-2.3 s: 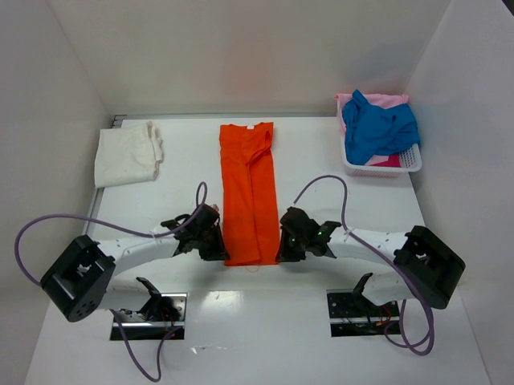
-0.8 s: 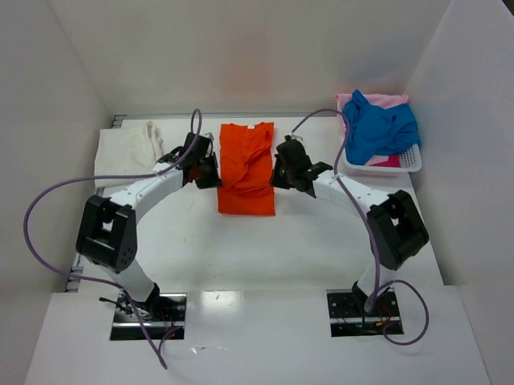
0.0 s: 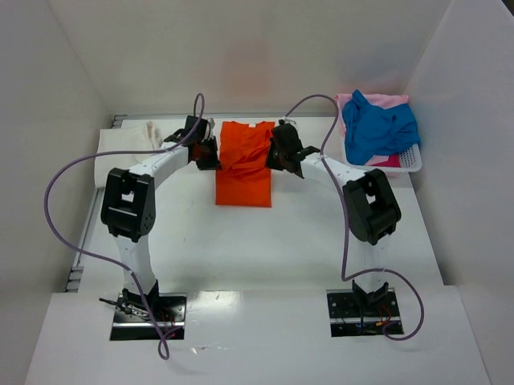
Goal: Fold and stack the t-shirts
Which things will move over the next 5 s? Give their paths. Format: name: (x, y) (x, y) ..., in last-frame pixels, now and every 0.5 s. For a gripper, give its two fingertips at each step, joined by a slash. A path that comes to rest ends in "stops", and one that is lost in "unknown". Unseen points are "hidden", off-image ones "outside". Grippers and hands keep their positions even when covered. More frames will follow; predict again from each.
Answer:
robot's left gripper: (221, 168)/(221, 168) (219, 164)/(229, 162) (204, 151)/(219, 148) (227, 178)/(227, 178) (230, 171)/(230, 171) (228, 160)/(229, 160) (217, 159)/(226, 157) (202, 160)/(221, 157) (205, 198)/(222, 195) (207, 204)/(222, 202) (213, 200)/(221, 199)
robot's right gripper: (267, 163)/(267, 163) (267, 167)/(271, 168) (271, 156)/(273, 157) (261, 169)/(261, 169) (259, 177)/(259, 177) (258, 168)/(258, 168) (265, 160)/(269, 161) (271, 170)/(285, 174) (269, 201)/(283, 204) (267, 204)/(276, 206) (266, 201)/(267, 201)

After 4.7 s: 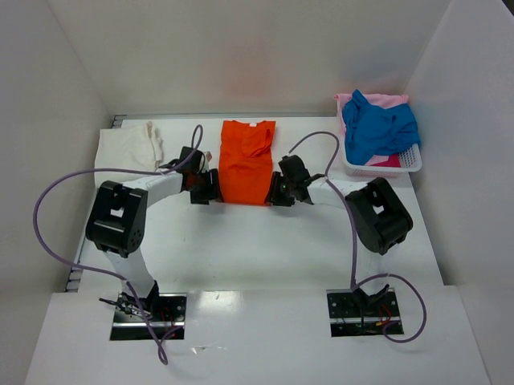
orange t-shirt: (245, 164) (245, 164) (246, 170) (244, 184) (243, 185) (240, 175) (238, 173) (236, 165) (234, 158) (232, 145) (233, 141)
robot's left gripper: (209, 203)/(223, 201) (218, 199)/(219, 199) (225, 211)/(225, 211) (219, 204)/(219, 204) (213, 183)/(213, 183) (209, 169)/(209, 169) (203, 162)/(203, 162) (205, 154)/(205, 154) (203, 148)/(203, 148) (202, 129)/(202, 129) (206, 129)/(206, 129)
robot's right gripper: (265, 201)/(273, 203) (267, 201)/(267, 201) (271, 208)/(271, 208) (267, 200)/(267, 200) (267, 172)/(267, 172) (257, 148)/(257, 148) (250, 138)/(250, 138) (251, 138)/(251, 138) (252, 135)/(252, 135) (253, 121)/(253, 121) (256, 118)/(256, 118)

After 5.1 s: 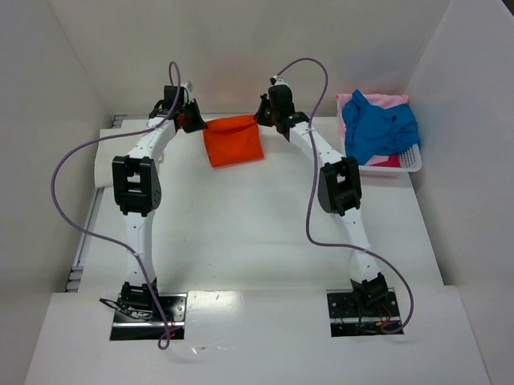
orange t-shirt: (233, 140) (230, 134) (230, 134) (230, 134) (230, 134) (236, 149) (242, 168) (248, 190) (248, 212) (245, 217) (245, 217)
robot's left gripper: (205, 127)/(205, 127) (199, 125)/(207, 122) (189, 134)/(208, 127) (195, 159)/(211, 152) (203, 152)/(218, 147) (214, 154)/(214, 154) (219, 172)/(219, 172) (225, 202)/(225, 202) (219, 232)/(224, 232) (212, 199)/(232, 196) (223, 191)/(223, 191)
robot's right gripper: (256, 118)/(256, 118) (252, 112)/(262, 115) (254, 128)/(273, 132) (253, 145)/(271, 149) (251, 147)/(264, 150) (253, 150)/(253, 150) (257, 169)/(257, 169) (266, 194)/(266, 194) (276, 218)/(280, 219) (269, 197)/(284, 199) (266, 191)/(266, 191)

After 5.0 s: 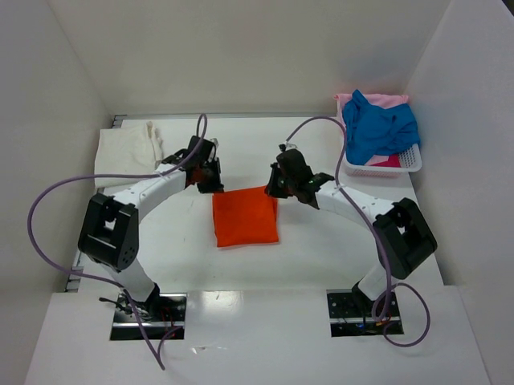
orange t-shirt: (245, 217) (245, 217) (245, 216) (243, 215) (243, 215) (243, 215) (245, 216) (246, 215) (222, 190) (189, 163) (160, 150)
robot's left gripper: (223, 191)/(223, 191) (225, 197)/(225, 197) (225, 197)/(225, 197) (210, 186)/(231, 181) (198, 216)/(220, 208) (206, 228)/(226, 218) (221, 219)/(238, 210) (229, 220)/(229, 220) (214, 182)/(214, 182) (169, 154)/(169, 154) (138, 143)/(138, 143)
robot's right gripper: (266, 191)/(266, 191) (264, 196)/(264, 196) (264, 199)/(264, 199) (266, 183)/(269, 183) (267, 187)/(267, 187) (259, 204)/(259, 204) (261, 207)/(261, 207) (260, 208)/(260, 208) (254, 175)/(277, 177) (265, 175)/(289, 178) (267, 177)/(291, 181)

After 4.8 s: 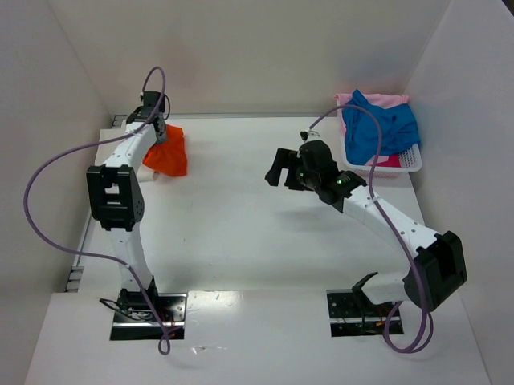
orange t-shirt: (165, 151) (152, 148) (143, 148) (136, 149) (128, 151) (125, 152) (122, 153) stops
robot's left gripper: (152, 143)/(152, 143) (133, 139)/(133, 139) (122, 140)/(122, 140) (115, 141)/(115, 141) (105, 146)/(107, 146) (92, 145)/(116, 140) (108, 139)/(132, 130) (115, 150)/(128, 142) (129, 146)/(144, 137) (135, 143)/(147, 135) (127, 134)/(147, 124)
robot's right gripper: (267, 177)/(291, 180) (267, 179)/(291, 183) (265, 184)/(289, 188) (264, 186)/(288, 189) (262, 185)/(286, 188) (261, 186)/(285, 189) (266, 174)/(290, 178) (267, 174)/(291, 178) (266, 175)/(290, 180) (268, 178)/(292, 183) (279, 159)/(303, 165)

